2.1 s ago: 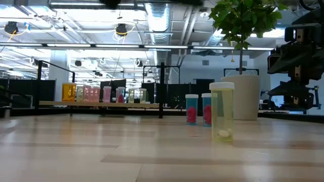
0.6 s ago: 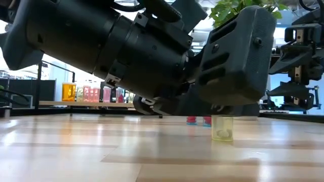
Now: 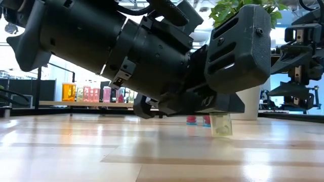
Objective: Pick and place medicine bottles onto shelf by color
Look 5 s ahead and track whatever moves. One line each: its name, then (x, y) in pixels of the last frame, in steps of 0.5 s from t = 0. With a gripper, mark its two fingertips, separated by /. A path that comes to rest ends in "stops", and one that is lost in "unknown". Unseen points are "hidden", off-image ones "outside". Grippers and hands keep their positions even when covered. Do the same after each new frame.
yellow medicine bottle with white pills: (219, 108) (204, 71) (152, 64) (114, 79) (106, 92) (107, 92) (108, 90) (107, 91) (106, 93) stops
robot's left gripper: (229, 110)/(236, 109) (207, 73)/(216, 71) (158, 63)/(164, 61) (117, 81)/(121, 80) (109, 92)/(114, 91) (109, 92)/(113, 92) (112, 89)/(117, 88) (110, 91)/(115, 91) (107, 95)/(111, 94) (105, 94)/(109, 94) (104, 96)/(110, 96)

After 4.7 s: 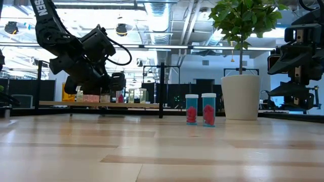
robot's left gripper: (105, 95)/(109, 95) (103, 97)/(110, 97) (103, 96)/(115, 95) (99, 85)/(115, 84) (97, 63)/(113, 61) (130, 31)/(140, 25) (161, 51)/(172, 40) (167, 60)/(180, 47) (186, 69)/(204, 62) (180, 90)/(200, 87) (177, 100)/(197, 98)

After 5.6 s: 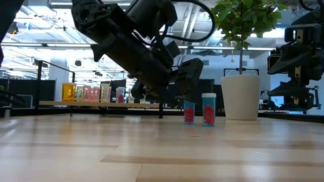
blue medicine bottle with red pills: (189, 109) (186, 109) (185, 109) (186, 109) (188, 103) (177, 75) (153, 55) (130, 66) (124, 80) (124, 81) (122, 84)
robot's left gripper: (178, 103)/(197, 102) (176, 107)/(195, 105) (176, 108)/(194, 106) (182, 108)/(192, 107) (191, 106)/(196, 104) (184, 74)/(190, 72) (154, 45)/(158, 43) (129, 70)/(134, 69) (124, 80)/(128, 80) (123, 83)/(128, 83) (119, 81)/(124, 81)

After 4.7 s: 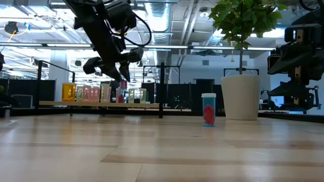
blue medicine bottle with red pills: (124, 81) (120, 86) (117, 90) (114, 91) (109, 93) (108, 93) (109, 93) (112, 93) (115, 94) stops
robot's left gripper: (124, 82)/(128, 81) (114, 89)/(119, 88) (116, 93)/(121, 93) (114, 91)/(119, 91) (108, 92)/(114, 92) (107, 92)/(113, 92) (108, 93)/(113, 93) (108, 94)/(117, 94) (113, 87)/(124, 87) (112, 75)/(128, 76) (140, 53)/(157, 49)

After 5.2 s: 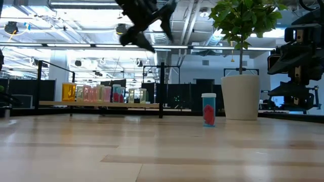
blue medicine bottle with red pills: (209, 110) (209, 110) (209, 110) (209, 110) (209, 110) (209, 110) (209, 110) (208, 109) (196, 83) (185, 58) (165, 63)
robot's left gripper: (155, 53)/(172, 45) (185, 59)/(204, 47) (203, 69)/(226, 55) (200, 82)/(227, 77) (197, 99)/(223, 96) (198, 108)/(225, 107) (204, 112)/(222, 109) (208, 112)/(217, 110) (210, 100)/(217, 98) (192, 62)/(199, 59) (150, 57)/(156, 56)

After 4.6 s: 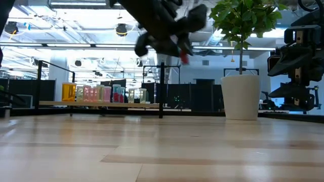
blue medicine bottle with red pills: (183, 53) (160, 66) (138, 79) (130, 87) (127, 93) (126, 94) (126, 94) (126, 94) (126, 94) (128, 94) (129, 94)
robot's left gripper: (186, 57)/(192, 55) (142, 62)/(148, 61) (132, 81)/(137, 81) (130, 92)/(135, 91) (126, 95)/(131, 95) (125, 96)/(130, 96) (124, 98)/(129, 98) (122, 99)/(132, 99) (122, 95)/(138, 94) (128, 86)/(144, 84) (133, 69)/(150, 68)

